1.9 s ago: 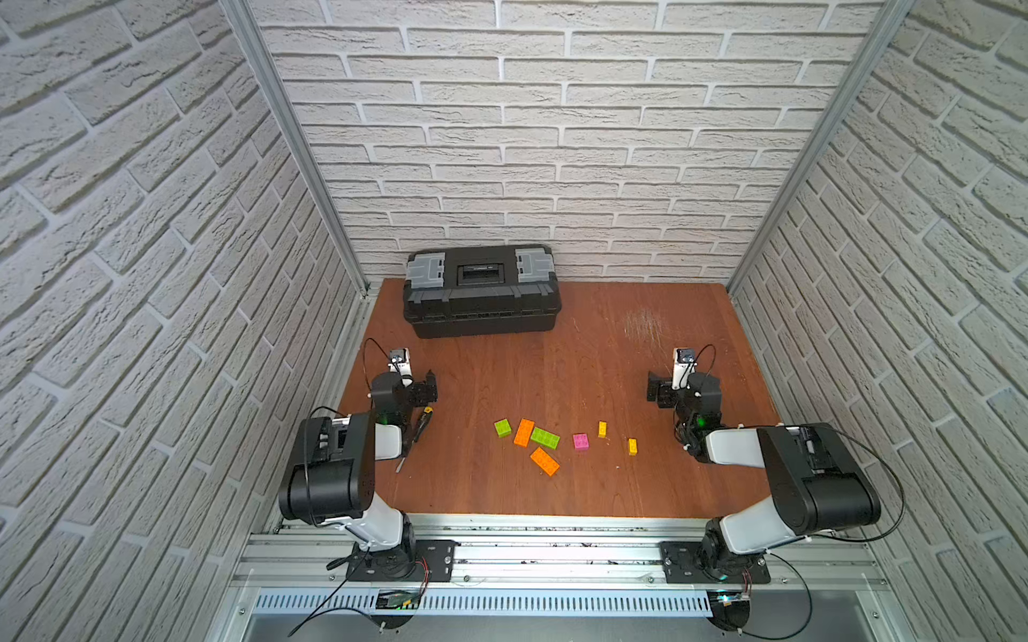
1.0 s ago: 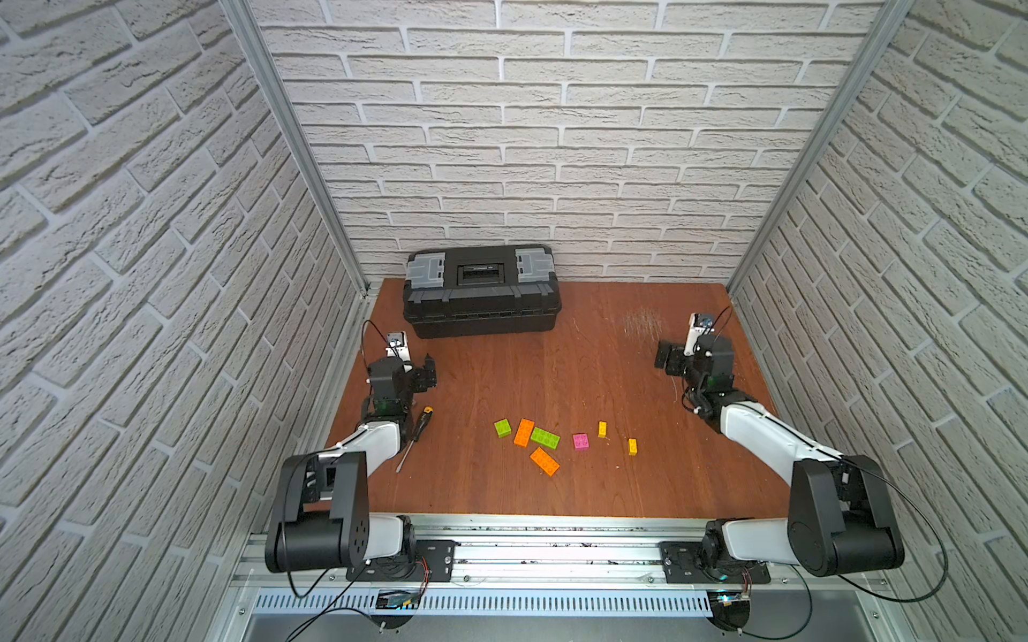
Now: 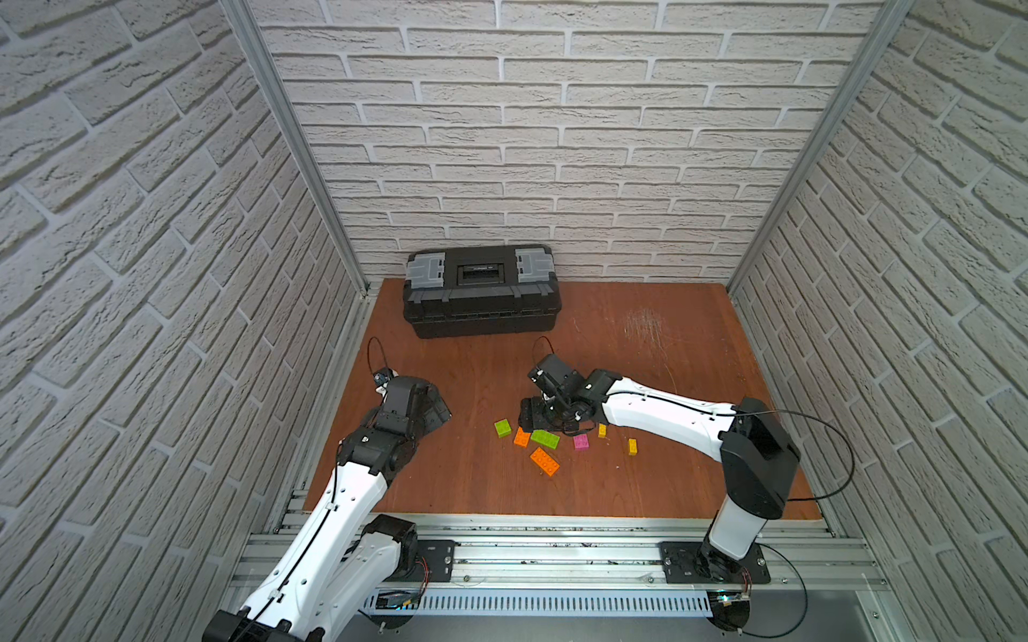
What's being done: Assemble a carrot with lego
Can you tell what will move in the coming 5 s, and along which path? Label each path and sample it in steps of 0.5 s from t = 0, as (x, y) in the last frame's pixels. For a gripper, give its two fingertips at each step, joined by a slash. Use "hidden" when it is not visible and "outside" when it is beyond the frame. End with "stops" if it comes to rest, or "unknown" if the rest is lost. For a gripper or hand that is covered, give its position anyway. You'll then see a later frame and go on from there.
long green lego brick: (545, 438) (545, 440) (548, 440) (559, 427) stops
robot's left gripper: (402, 422)/(438, 400) (403, 445)/(438, 418) (407, 449)/(442, 422) (413, 449)/(448, 423) (422, 457)/(457, 431) (423, 449)/(457, 422) (422, 446)/(456, 419) (422, 446)/(456, 420) (423, 445)/(458, 420) (428, 446)/(462, 421) (432, 447)/(465, 422)
robot's right gripper: (522, 420)/(551, 420) (507, 428)/(533, 431) (506, 438)/(533, 443) (521, 425)/(549, 431) (512, 427)/(537, 427) (518, 433)/(544, 432) (519, 432)/(541, 432) (514, 429)/(536, 429) (517, 429)/(536, 430) (519, 429)/(537, 429) (525, 424)/(532, 423)

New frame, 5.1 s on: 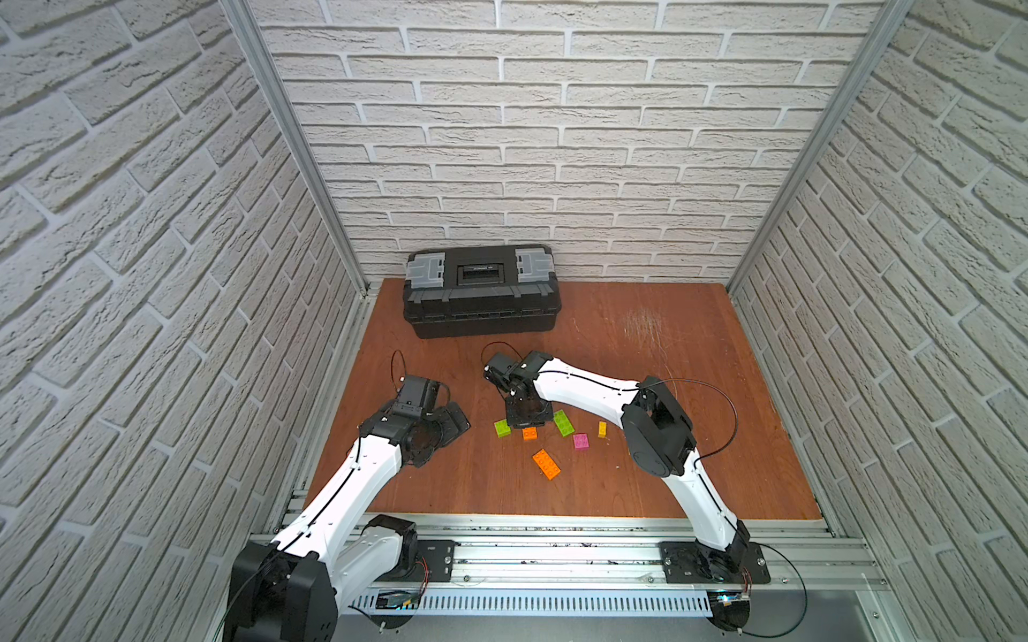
long orange lego brick: (528, 427) (531, 427) (532, 427) (533, 427) (533, 427) (542, 426) (552, 425) (561, 425) (562, 432) (531, 426) (523, 427)
robot's left gripper: (433, 447)/(465, 422) (440, 450)/(471, 423) (441, 448)/(471, 422) (445, 448)/(474, 422) (453, 442)/(478, 419) (467, 430)/(486, 413) (497, 422)/(511, 412) (512, 436)/(524, 428) (480, 430)/(490, 422) (456, 437)/(465, 427) (431, 462)/(446, 441)
robot's right gripper: (525, 424)/(533, 423) (521, 426)/(543, 423) (525, 424)/(541, 422) (526, 425)/(542, 424) (529, 427)/(541, 426) (540, 428)/(552, 426) (541, 417)/(553, 414) (551, 420)/(563, 417) (549, 427)/(561, 425) (516, 425)/(526, 419) (522, 431)/(529, 422)

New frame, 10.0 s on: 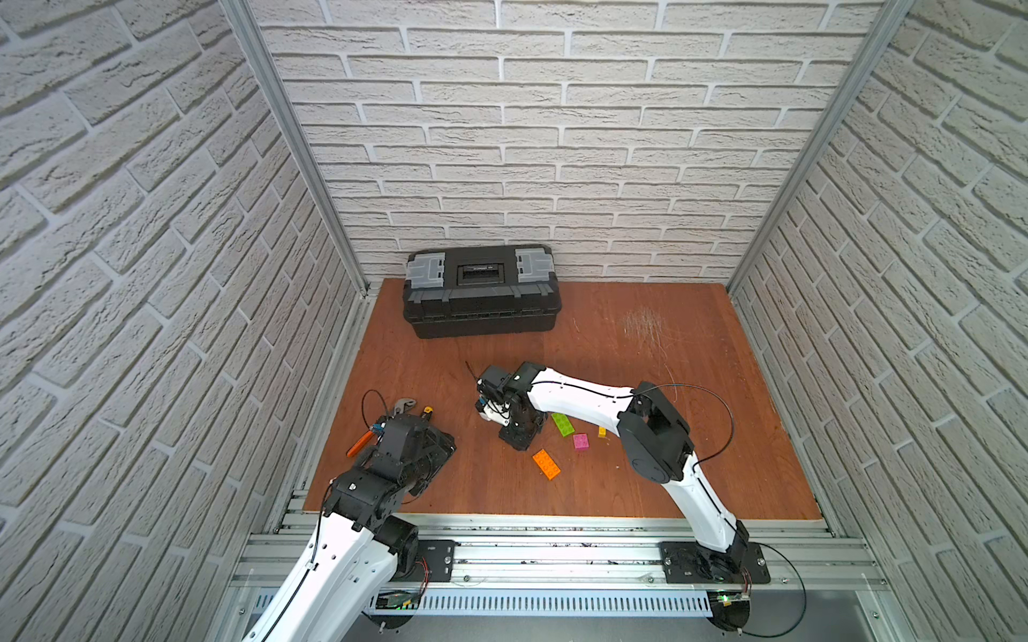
robot's right gripper: (518, 447)/(525, 434) (516, 453)/(527, 434) (516, 447)/(532, 423) (518, 428)/(524, 421) (518, 433)/(519, 432) (516, 439)/(517, 439) (519, 443)/(519, 443) (518, 436)/(519, 435) (520, 411)/(521, 410) (528, 417)/(529, 417) (533, 426)/(534, 426)

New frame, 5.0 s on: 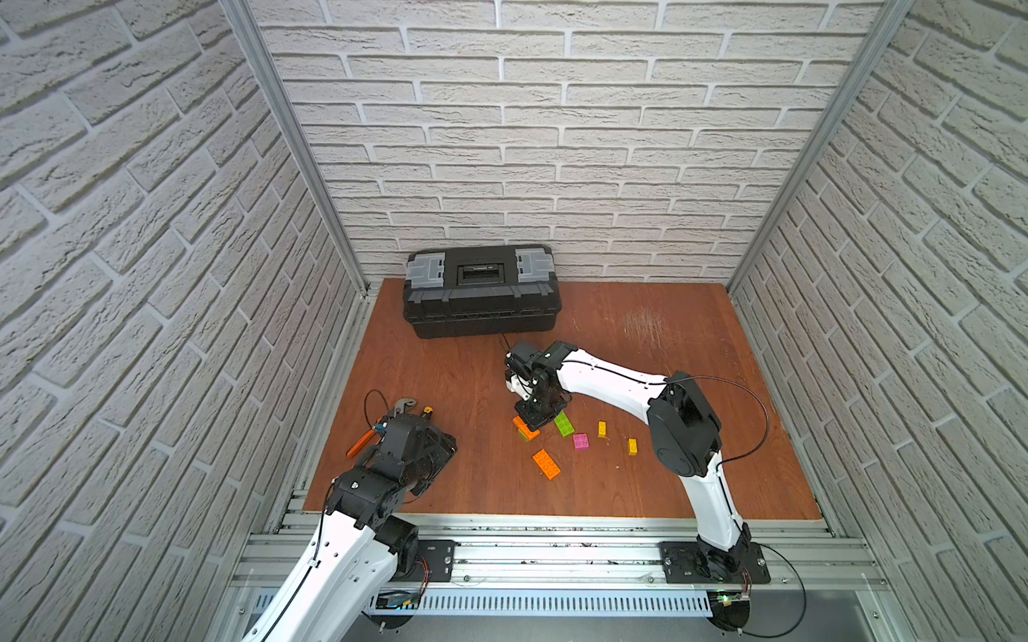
robot's right gripper: (533, 426)/(534, 426) (533, 425)/(534, 424) (528, 416)/(529, 415) (526, 425)/(526, 424) (525, 429)/(526, 428) (527, 426)/(528, 425) (525, 419)/(536, 414) (531, 409)/(533, 407) (536, 422)/(537, 420) (536, 423)/(538, 421) (532, 419)/(548, 406)

